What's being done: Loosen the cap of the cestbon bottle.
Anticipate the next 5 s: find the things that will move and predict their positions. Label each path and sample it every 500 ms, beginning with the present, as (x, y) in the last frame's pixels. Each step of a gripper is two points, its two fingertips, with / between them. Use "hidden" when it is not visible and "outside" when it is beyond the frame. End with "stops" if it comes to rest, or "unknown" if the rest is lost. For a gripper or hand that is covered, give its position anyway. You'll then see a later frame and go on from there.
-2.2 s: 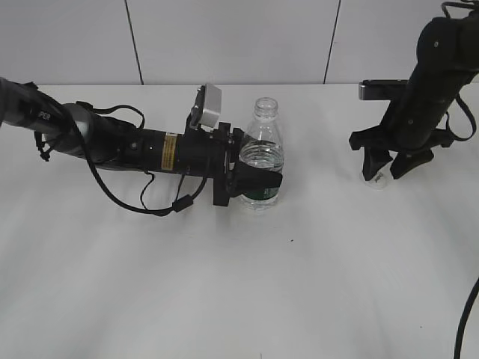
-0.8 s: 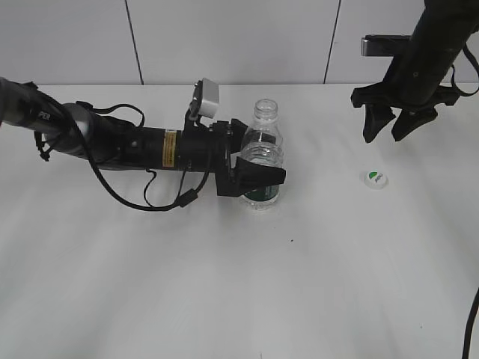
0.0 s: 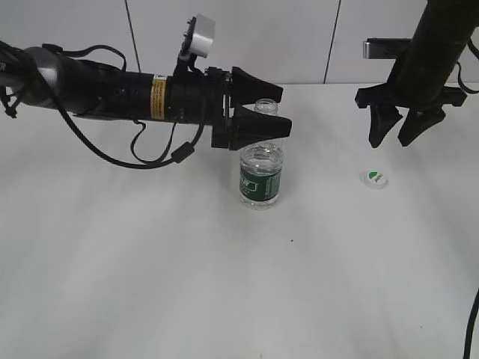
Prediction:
robot's left gripper: (285, 100)/(290, 123) (278, 36)/(284, 60) outside/(177, 9) outside (8, 34)/(37, 42) (42, 79)/(68, 83) (36, 100)/(54, 103) (22, 129)/(42, 131) (33, 131)/(52, 132) (11, 85)/(32, 85) outside
robot's right gripper: (375, 146)/(399, 144) (373, 103)/(399, 101) (372, 92)/(397, 91) (376, 76)/(403, 75) (376, 75)/(402, 75) (377, 67)/(404, 66) (386, 52)/(413, 51) outside (466, 30)/outside outside outside

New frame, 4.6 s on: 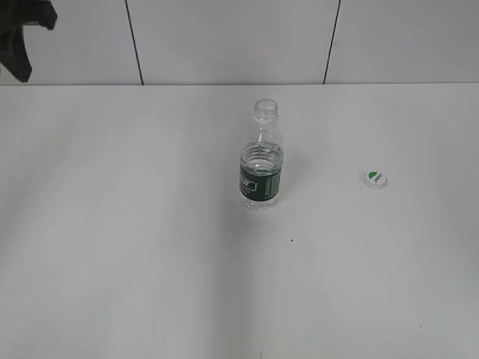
robot's left gripper: (4, 71)/(25, 71) outside outside outside stops

